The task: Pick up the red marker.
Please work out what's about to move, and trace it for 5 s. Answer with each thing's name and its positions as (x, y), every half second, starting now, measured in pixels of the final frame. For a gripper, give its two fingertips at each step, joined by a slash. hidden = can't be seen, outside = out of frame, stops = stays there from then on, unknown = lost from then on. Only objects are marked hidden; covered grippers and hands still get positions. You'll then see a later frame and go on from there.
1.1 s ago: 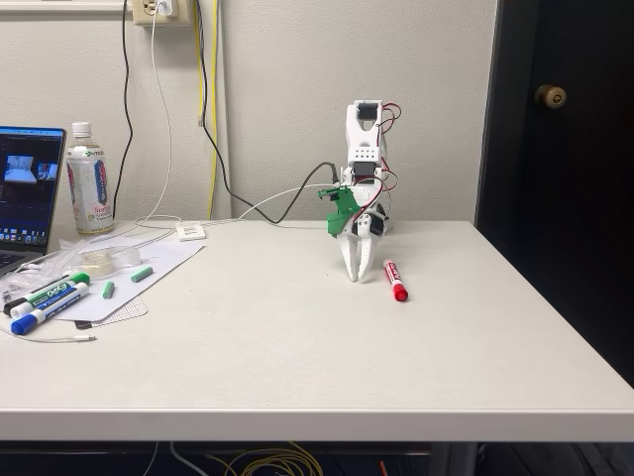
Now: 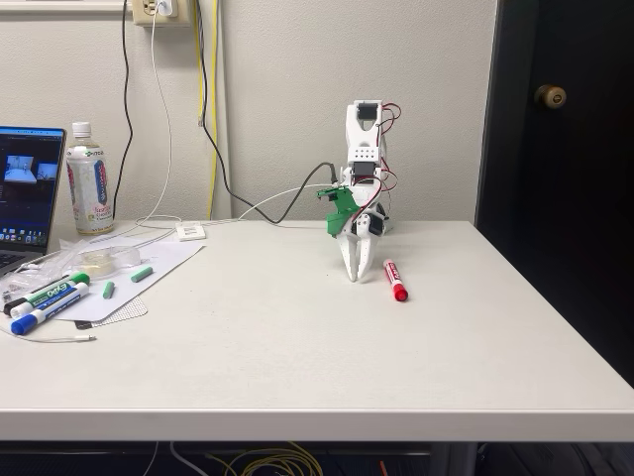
white robot gripper: (354, 281)/(360, 279) (353, 275)/(359, 273) (354, 242)/(360, 240) (358, 199)/(365, 197) (364, 198)/(372, 197) (372, 214)/(384, 213) (379, 241)/(401, 240) (383, 268)/(417, 265) (380, 278)/(414, 277) (380, 282)/(406, 281) (381, 285)/(399, 285)

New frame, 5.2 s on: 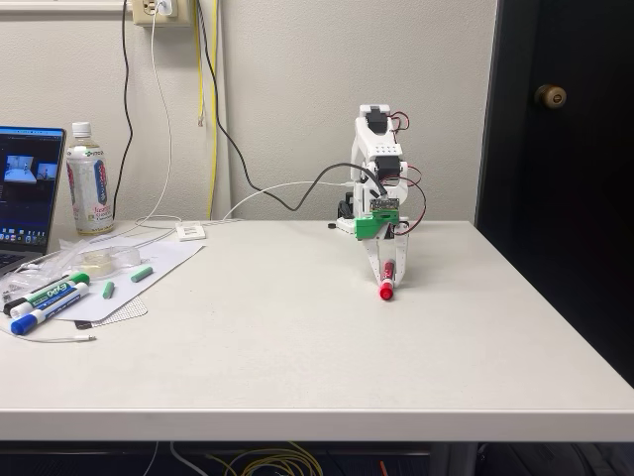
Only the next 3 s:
red marker: (388, 279) (391, 269) (393, 247) (394, 178) (373, 127) (368, 117) (366, 114)
white robot gripper: (381, 287)/(396, 287) (384, 277)/(399, 277) (388, 253)/(402, 254) (390, 182)/(399, 181) (367, 131)/(369, 122) (361, 121)/(362, 111) (359, 119)/(360, 108)

